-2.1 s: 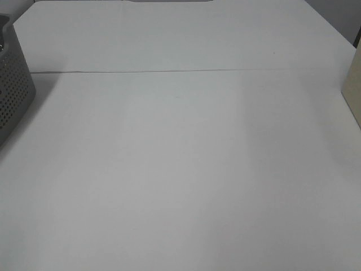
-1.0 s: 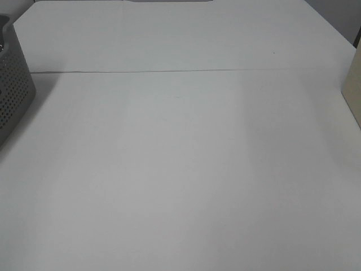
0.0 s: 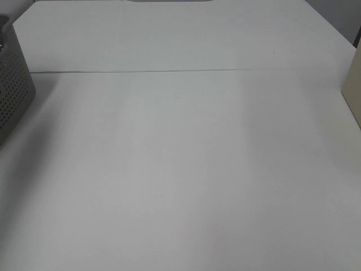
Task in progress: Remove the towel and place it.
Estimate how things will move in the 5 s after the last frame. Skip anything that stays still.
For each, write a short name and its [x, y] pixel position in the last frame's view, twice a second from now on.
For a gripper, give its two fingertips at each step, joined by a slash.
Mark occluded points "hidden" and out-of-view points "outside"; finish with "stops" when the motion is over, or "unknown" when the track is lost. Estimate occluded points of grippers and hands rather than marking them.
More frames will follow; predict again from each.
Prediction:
dark navy towel: hidden hidden hidden hidden hidden hidden hidden hidden [19, 71] [69, 62] [88, 62]

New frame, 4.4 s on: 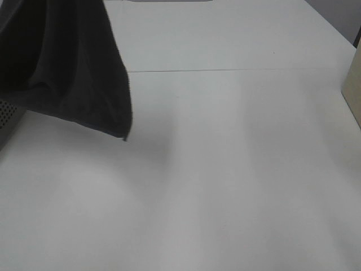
dark navy towel: [65, 62] [84, 62] [103, 61] [115, 62] [116, 62] [124, 50] [143, 59] [199, 67] [181, 59] [150, 52] [149, 48]
right gripper: outside outside outside [165, 131]/[174, 124] [173, 126]/[174, 123] [192, 96]/[193, 91] outside outside outside outside outside

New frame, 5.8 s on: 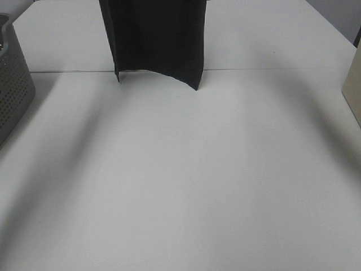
dark navy towel: [156, 36] [152, 38] [155, 42] [159, 42] [161, 42] [163, 41] [164, 41] [163, 41] [161, 42] [168, 45] [171, 44]

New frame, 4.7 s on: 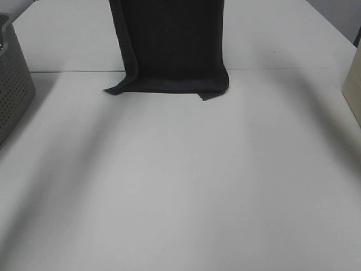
dark navy towel: [171, 46] [170, 44] [164, 49] [162, 87] [173, 160] [167, 193] stops

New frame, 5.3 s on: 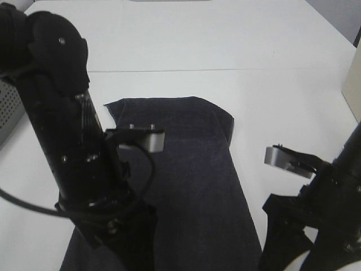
dark navy towel: [168, 194] [168, 194] [168, 194] [168, 194] [168, 194] [168, 194] [168, 194] [175, 192] [181, 187] [183, 176] [185, 169]
left gripper: [112, 270]/[146, 270] [79, 130]/[120, 133] [64, 100]/[99, 92] [72, 107]/[102, 96] [77, 107]/[107, 97] [96, 108]/[124, 97] [125, 108]/[148, 100] [123, 110]/[134, 105] [121, 96]/[125, 94] [124, 64]/[127, 61] [132, 50]/[135, 46]
right gripper: [302, 270]/[263, 270] [277, 137]/[246, 127] [272, 83]/[249, 69] [261, 100]/[242, 86] [256, 117]/[237, 103] [235, 120]/[216, 107] [225, 115]/[210, 113] [231, 110]/[223, 108] [236, 95]/[232, 92] [240, 68]/[236, 65] [242, 51]/[238, 47]

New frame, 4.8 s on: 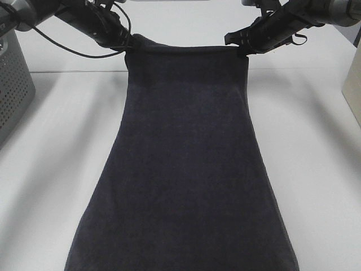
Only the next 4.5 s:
dark navy towel: [184, 171] [187, 167] [186, 173] [186, 176] stops
left gripper: [130, 49]/[133, 45] [134, 51]/[138, 48] [137, 62]/[140, 59] [140, 61]/[145, 57] [129, 61]/[142, 57] [91, 38]/[117, 41] outside outside outside outside
right gripper: [242, 54]/[239, 50] [242, 47]/[238, 43] [238, 59]/[234, 55] [234, 62]/[227, 57] [240, 63]/[227, 64] [266, 37]/[237, 37] outside outside outside outside

